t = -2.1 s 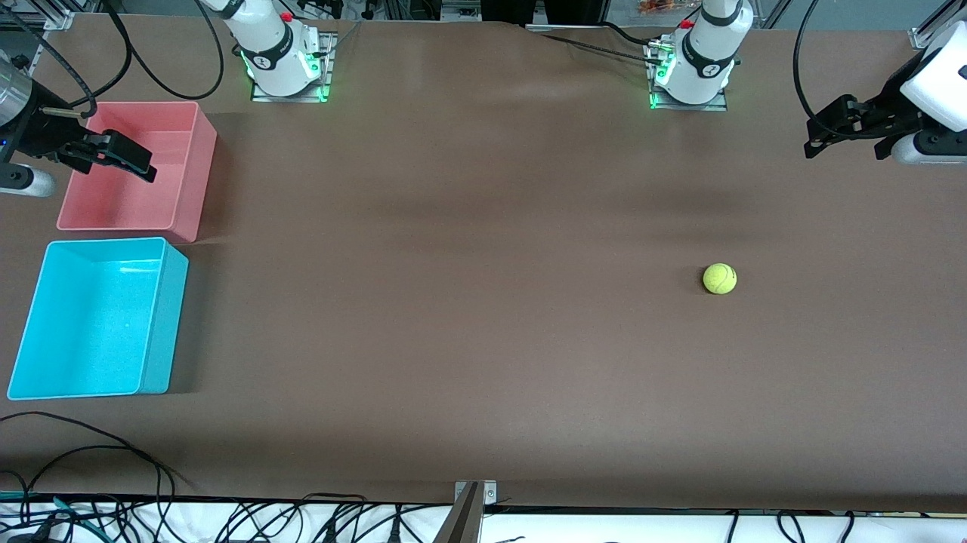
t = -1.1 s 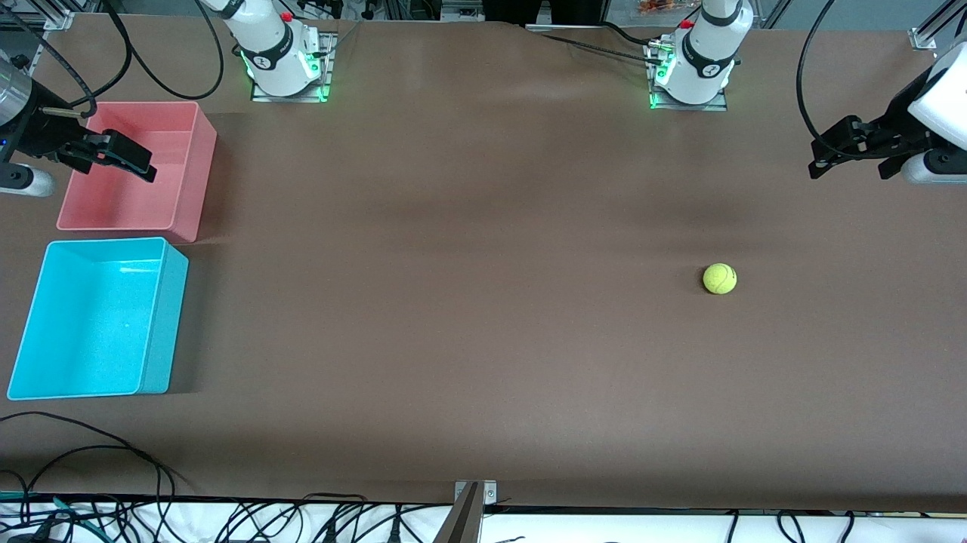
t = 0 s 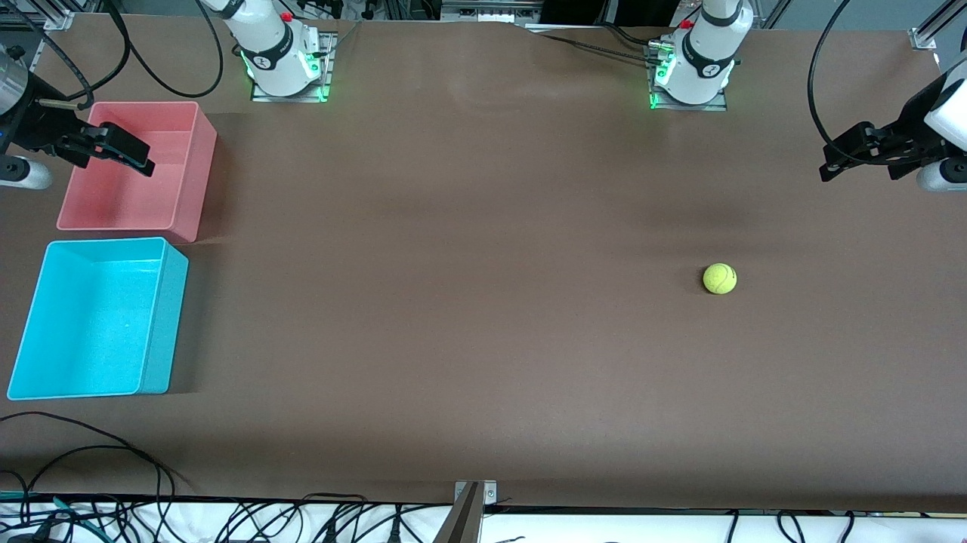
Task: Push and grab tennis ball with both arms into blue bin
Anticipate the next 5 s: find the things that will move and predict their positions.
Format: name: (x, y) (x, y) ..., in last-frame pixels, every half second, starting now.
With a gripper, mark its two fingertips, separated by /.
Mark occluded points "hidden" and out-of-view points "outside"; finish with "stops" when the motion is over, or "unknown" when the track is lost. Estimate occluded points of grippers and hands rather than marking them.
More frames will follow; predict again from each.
robot's right gripper: (89, 163)/(148, 170) (88, 155)/(148, 163) (92, 152)/(152, 159) (96, 153)/(156, 159) (102, 155)/(161, 162) (102, 155)/(162, 161) (103, 154)/(162, 160) (102, 153)/(161, 159) (99, 151)/(159, 157) (84, 129)/(146, 136) (87, 121)/(149, 128)

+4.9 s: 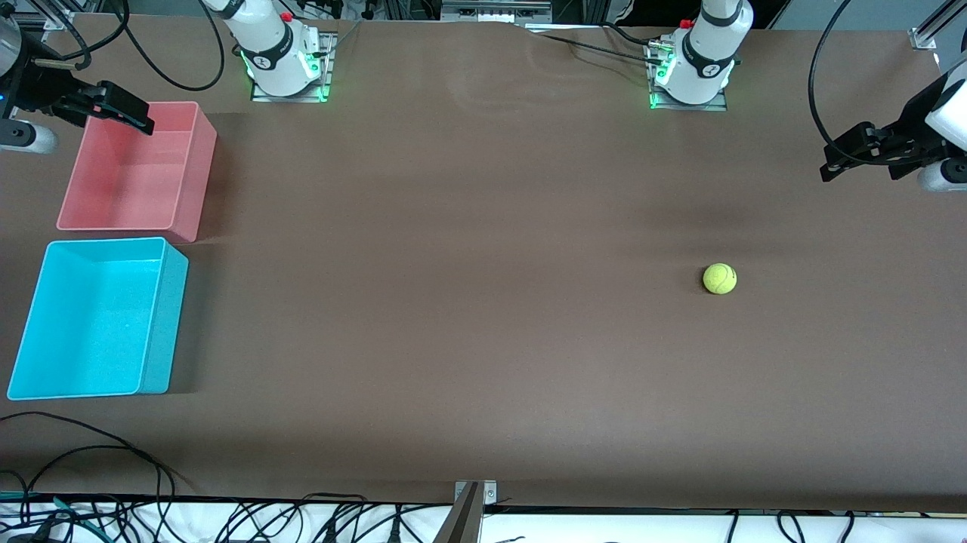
robot's left gripper: (826, 174)/(890, 172) (826, 174)/(890, 172) (826, 174)/(890, 172) (826, 174)/(890, 172) (826, 174)/(890, 172) (825, 173)/(889, 171) (821, 167)/(885, 165) (814, 163)/(877, 162) (787, 159)/(852, 161) (799, 182)/(863, 182) (786, 202)/(846, 200)
robot's right gripper: (87, 122)/(148, 129) (106, 124)/(165, 127) (111, 129)/(169, 132) (108, 129)/(167, 132) (83, 129)/(144, 134) (80, 130)/(140, 133) (80, 131)/(141, 134) (81, 133)/(141, 137) (68, 142)/(127, 148) (58, 147)/(115, 155) (54, 147)/(112, 156)

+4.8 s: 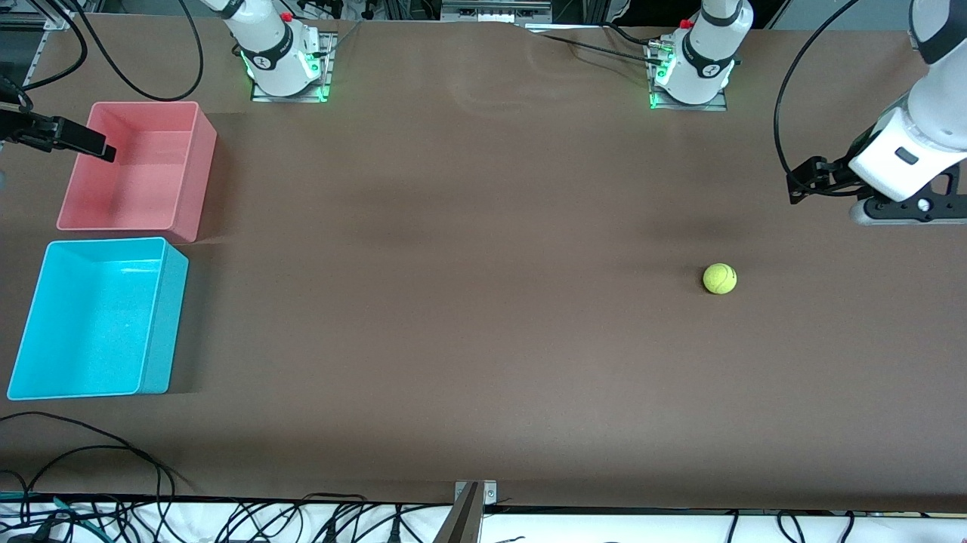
yellow tennis ball: (719, 279) (719, 279) (719, 279) (719, 279) (719, 279) (719, 279) (719, 279) (719, 279) (719, 279) (675, 278) (568, 269)
robot's left gripper: (795, 196)/(858, 195) (779, 219)/(836, 218) (752, 239)/(802, 239) (734, 247)/(766, 248) (753, 253)/(754, 253) (756, 263)/(756, 263) (753, 265)/(753, 265) (753, 274)/(754, 274) (752, 280)/(752, 280) (707, 292)/(707, 292) (659, 294)/(659, 294)
robot's right gripper: (54, 147)/(111, 156) (54, 147)/(111, 156) (55, 149)/(112, 158) (56, 150)/(112, 160) (52, 150)/(109, 160) (51, 150)/(107, 160) (46, 153)/(102, 164) (46, 153)/(102, 164) (46, 154)/(102, 164) (48, 155)/(104, 166) (52, 165)/(107, 175)

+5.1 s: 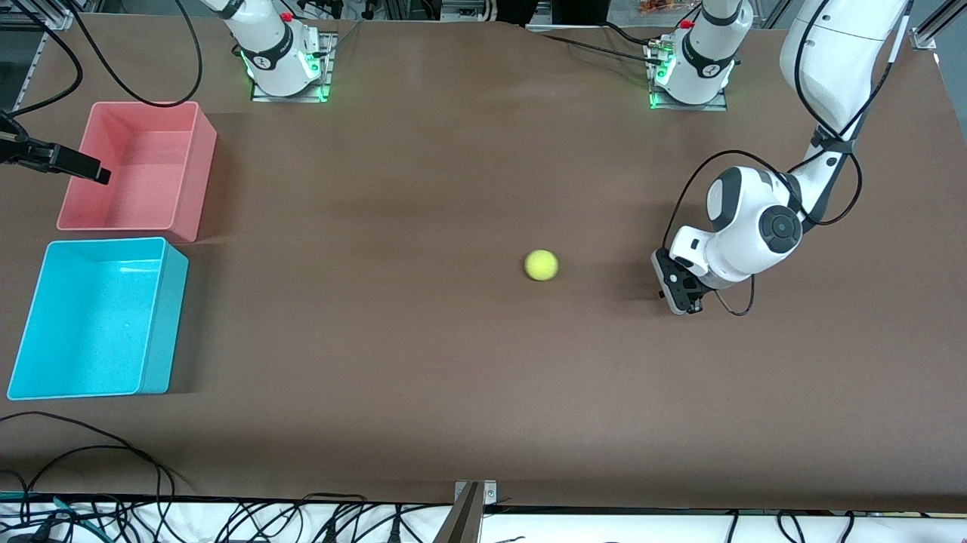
yellow tennis ball: (541, 265) (447, 251) (365, 238) (296, 225) (248, 211) (215, 198) (223, 193) stops
robot's left gripper: (664, 295)/(665, 295) (674, 296)/(674, 296) (704, 290)/(713, 306) (745, 256)/(776, 294) (785, 237)/(826, 274) (829, 196)/(883, 230) (850, 159)/(910, 188) (860, 137)/(926, 161) (858, 129)/(925, 148) (854, 113)/(920, 130) (861, 112)/(929, 128)
robot's right gripper: (51, 167)/(106, 178) (56, 175)/(112, 185) (127, 233)/(177, 240) (157, 254)/(205, 259) (185, 246)/(230, 250) (192, 232)/(236, 237) (193, 211)/(236, 218) (200, 195)/(242, 202) (204, 194)/(245, 201) stops

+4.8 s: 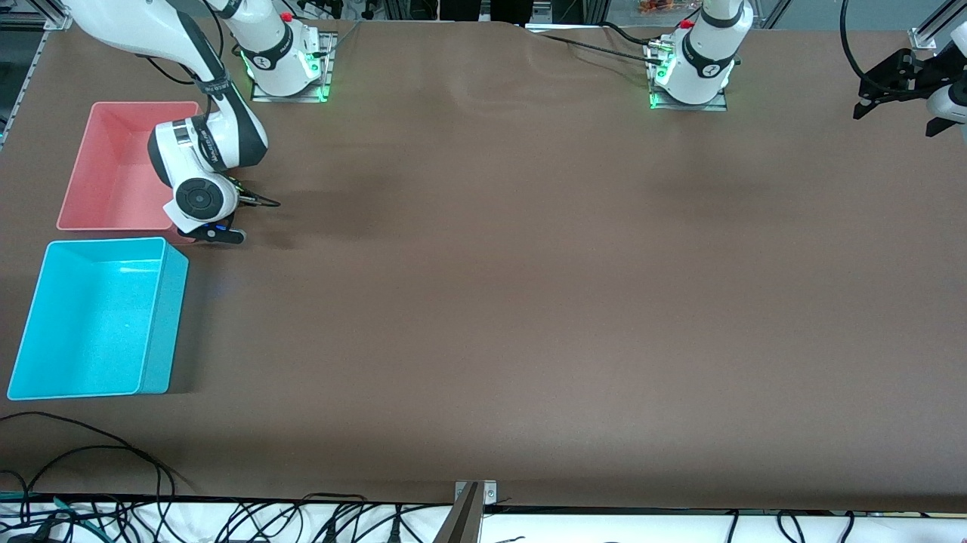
yellow tennis ball: (228, 190) (220, 209) (171, 235) (121, 262) (130, 271) (142, 279) stops
robot's left gripper: (859, 113)/(927, 128) (857, 111)/(927, 127) (856, 110)/(925, 127) (855, 110)/(925, 127) (854, 110)/(924, 127) (854, 110)/(924, 127) (854, 111)/(924, 128) (854, 112)/(923, 128) (839, 111)/(908, 129) stops
robot's right gripper: (211, 192)/(239, 197) (202, 208)/(231, 216) (132, 220)/(165, 226) (106, 263)/(136, 265) (119, 274)/(146, 275) (98, 272)/(138, 272) (18, 243)/(67, 246) outside/(40, 210) (25, 189)/(83, 196) (19, 191)/(80, 196) (27, 170)/(87, 174)

